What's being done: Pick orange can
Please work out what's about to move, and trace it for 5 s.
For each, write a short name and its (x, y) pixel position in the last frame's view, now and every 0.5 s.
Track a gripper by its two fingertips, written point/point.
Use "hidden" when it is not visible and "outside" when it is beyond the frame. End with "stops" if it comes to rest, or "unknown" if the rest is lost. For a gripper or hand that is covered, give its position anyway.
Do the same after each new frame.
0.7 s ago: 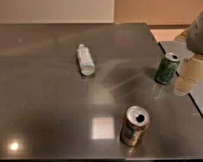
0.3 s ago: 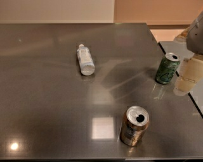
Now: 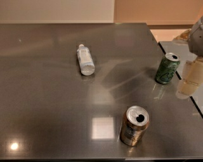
orange can: (134, 126) (134, 126) (134, 126) (134, 126) (134, 126) (134, 126) (134, 126) (133, 129) (134, 121) (134, 109) (134, 92)
robot gripper: (173, 41)/(180, 97) (164, 53)/(181, 112) (156, 67)/(176, 129) (148, 80)/(168, 146) (140, 87)/(160, 156) (132, 94)/(151, 161) (126, 102)/(142, 161) (123, 112)/(131, 144) (124, 104)/(130, 134) (126, 90)/(129, 120) (130, 70)/(129, 102)

